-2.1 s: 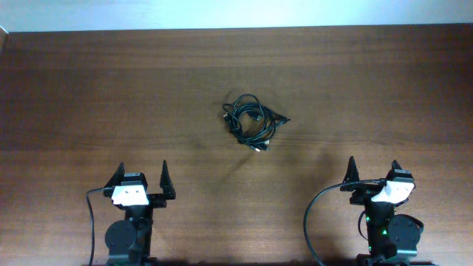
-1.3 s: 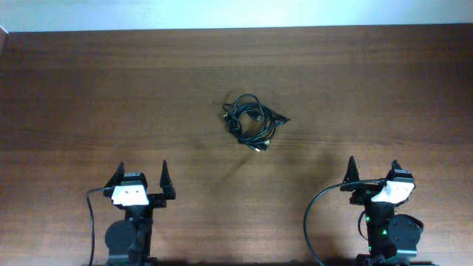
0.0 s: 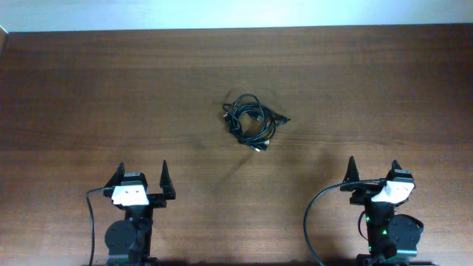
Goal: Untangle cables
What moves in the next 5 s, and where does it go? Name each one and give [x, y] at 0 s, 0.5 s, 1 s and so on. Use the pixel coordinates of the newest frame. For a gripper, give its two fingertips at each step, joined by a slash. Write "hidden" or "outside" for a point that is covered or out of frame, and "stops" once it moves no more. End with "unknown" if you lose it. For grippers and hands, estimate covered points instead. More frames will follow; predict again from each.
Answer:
robot's left gripper: [124, 165]/[163, 162] [124, 165]/[163, 162] [124, 165]/[163, 162] [124, 165]/[163, 162] [124, 165]/[163, 162] [124, 165]/[163, 162] [124, 165]/[163, 162] [131, 163]/[169, 163] [151, 110]/[187, 115] [216, 111]/[243, 119] [212, 111]/[244, 115]
robot's right gripper: [353, 158]/[393, 162] [353, 158]/[393, 162] [339, 163]/[377, 160] [345, 153]/[384, 153] [324, 125]/[358, 127] [294, 99]/[329, 94] [290, 125]/[315, 120] [290, 125]/[315, 120] [293, 122]/[320, 116] [328, 85]/[375, 76] [331, 101]/[378, 93]

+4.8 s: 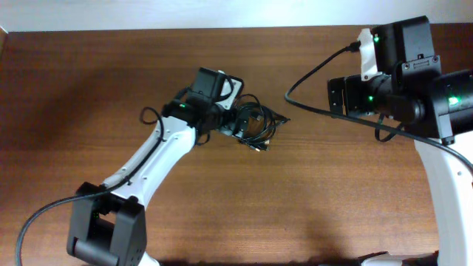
short black USB cable: [254, 122] [254, 122] [254, 122] [254, 122] [255, 124] [252, 125] [248, 126] stops
long black USB cable 1: [251, 124] [251, 124] [251, 124] [252, 124] [253, 127] [249, 127] [244, 127] [240, 126] stops
long black USB cable 2: [251, 123] [251, 123] [252, 124] [253, 124] [254, 127] [250, 127] [246, 128] [242, 128] stops
robot's left gripper: [215, 110]/[247, 121] [210, 126]/[241, 123] [219, 109]/[250, 101] [224, 112]/[243, 104] [235, 118]/[236, 118] [224, 61]/[226, 61] [235, 88]/[241, 88] [230, 89]/[245, 88] [229, 110]/[257, 124] [218, 116]/[236, 142] [208, 98]/[224, 129]
robot's right gripper: [331, 95]/[379, 87] [331, 103]/[376, 95] [331, 105]/[376, 97] [333, 108]/[376, 100] [333, 109]/[377, 101] stops

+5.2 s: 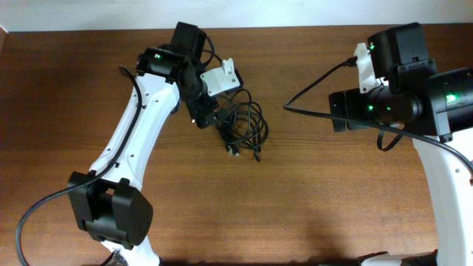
robot's left gripper: [206, 88]/[221, 120] [211, 104]/[217, 137] [217, 100]/[228, 130] [218, 115]/[229, 141] [228, 107]/[238, 135] [217, 122]/[224, 151] [224, 118]/[230, 146] [226, 127]/[230, 145] [227, 132]/[229, 139] [228, 132]/[230, 140] [228, 137]/[228, 137]

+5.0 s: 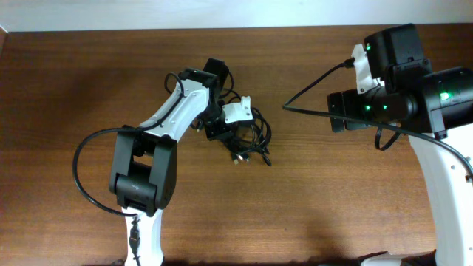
short black USB cable: [250, 132] [252, 96] [256, 88] [255, 86] [269, 89] [334, 101] [399, 113] [412, 116] [390, 114] [366, 120] [360, 122]
long black USB cable 1: [245, 133] [242, 104] [245, 99] [242, 98] [232, 99] [193, 105] [153, 110] [144, 116] [155, 121] [170, 123] [167, 133]
long black USB cable 2: [247, 134] [244, 103] [248, 97] [245, 96] [235, 97] [196, 105] [157, 112] [148, 119] [159, 126] [174, 129] [176, 141]
robot's left gripper: [228, 137]/[228, 137] [228, 91]/[228, 91] [219, 87]/[219, 87] [219, 87]/[219, 87] [200, 85]/[200, 85] [134, 80]/[134, 80] [106, 80]/[106, 80] [124, 81]/[124, 81] [129, 88]/[129, 88] stops
robot's right gripper: [332, 113]/[374, 105] [330, 107]/[373, 99] [298, 88]/[334, 73] [269, 79]/[284, 66] [311, 66]/[311, 66] [454, 68]/[454, 69] outside [446, 58]/[446, 58] [443, 80]/[444, 80] [420, 113]/[420, 113] [377, 102]/[409, 114]

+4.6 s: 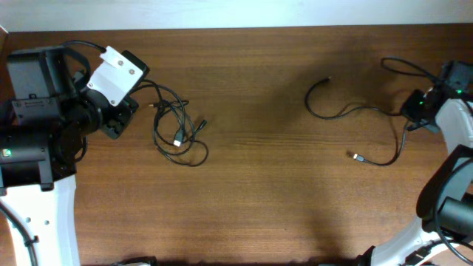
short black USB cable: [361, 122] [359, 122] [358, 122] [358, 124] [356, 131] [357, 135] [357, 135] [357, 135] [357, 135] [356, 139] [395, 108]
long black USB cable 1: [173, 123] [166, 136] [156, 148] [140, 154] stops
long black USB cable 2: [177, 130] [176, 144] [169, 156] [149, 162] stops
robot's right gripper: [411, 113]/[411, 113] [374, 96]/[407, 107] [362, 75]/[386, 102] [362, 79]/[372, 109] [360, 95]/[362, 126] [371, 90]/[374, 108] [368, 106]/[365, 130] [367, 120]/[365, 142] [371, 125]/[369, 146] [366, 138]/[366, 138] [419, 61]/[419, 61]

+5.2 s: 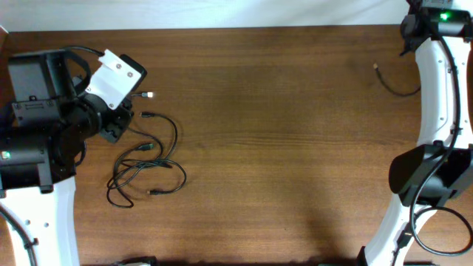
short black USB cable: [421, 85] [449, 81] [443, 121] [442, 120] [442, 120] [442, 120] [442, 120] [443, 114] [445, 101] [446, 93] [446, 93]
robot's left gripper: [123, 95]/[130, 100] [122, 96]/[130, 102] [123, 96]/[131, 101] [125, 95]/[133, 100] [125, 95]/[133, 100] [126, 98]/[133, 103] [126, 98]/[133, 104] [126, 99]/[133, 104] [126, 99]/[133, 105] [127, 101]/[134, 107] [136, 92]/[140, 96]
robot's right gripper: [450, 28]/[450, 28] outside [456, 70]/[456, 70] [428, 72]/[463, 79] [447, 67]/[471, 95] [446, 100]/[436, 128] [441, 117]/[433, 139] [432, 139]/[432, 139] [442, 75]/[442, 75] [427, 82]/[429, 86] [381, 32]/[400, 30]

